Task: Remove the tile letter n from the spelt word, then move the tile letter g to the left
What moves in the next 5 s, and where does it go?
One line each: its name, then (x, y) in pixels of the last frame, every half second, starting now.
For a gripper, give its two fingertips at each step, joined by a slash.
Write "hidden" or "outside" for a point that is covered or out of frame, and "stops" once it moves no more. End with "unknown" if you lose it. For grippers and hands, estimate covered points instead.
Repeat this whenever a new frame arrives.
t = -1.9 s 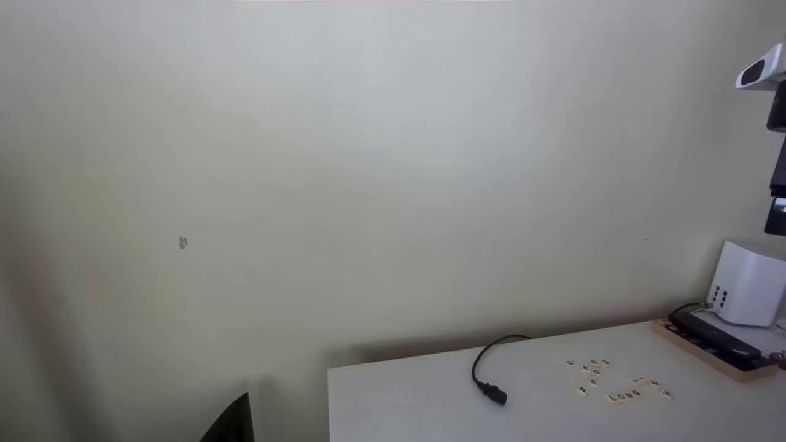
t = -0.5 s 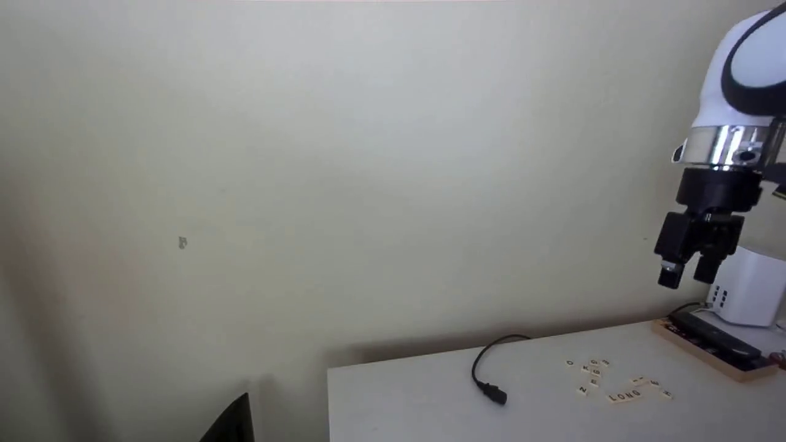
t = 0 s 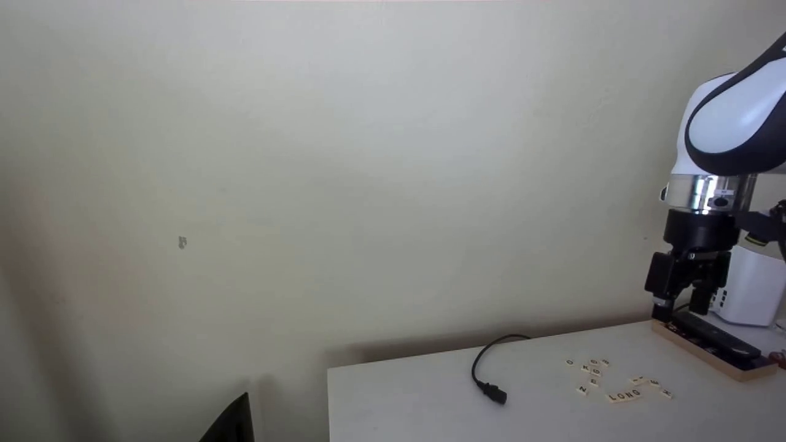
gripper: (697, 314)/(662, 321) (697, 323)/(663, 331) (692, 326)/(657, 334) (681, 349)/(646, 359) (662, 369)/(633, 380) (651, 383)/(623, 394) (650, 384)/(623, 394) (641, 386)/(619, 394) (634, 389)/(627, 391) (627, 393)/(627, 393) (627, 394)/(627, 394)

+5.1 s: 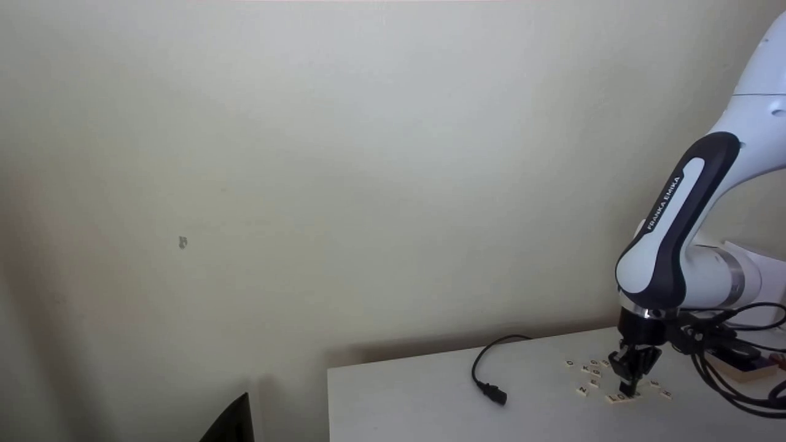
letter N tile: (629, 395) hidden hidden hidden (614, 383) stops
gripper: (627, 394)/(627, 394) (624, 392)/(624, 392) (615, 384)/(614, 384) (612, 378)/(611, 378) (616, 373)/(616, 373) (636, 382)/(636, 382) (641, 391)/(641, 391) stops

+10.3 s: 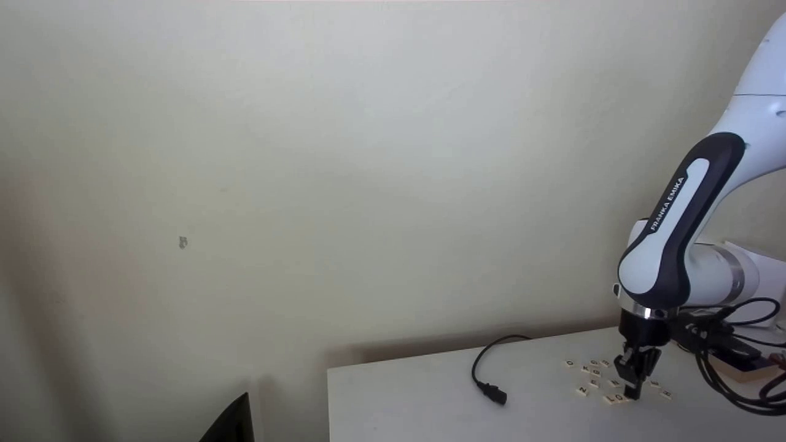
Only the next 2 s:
gripper: (632, 398)/(632, 398) (634, 394)/(634, 394) (634, 388)/(629, 391) (640, 381)/(623, 390) (644, 376)/(621, 388)

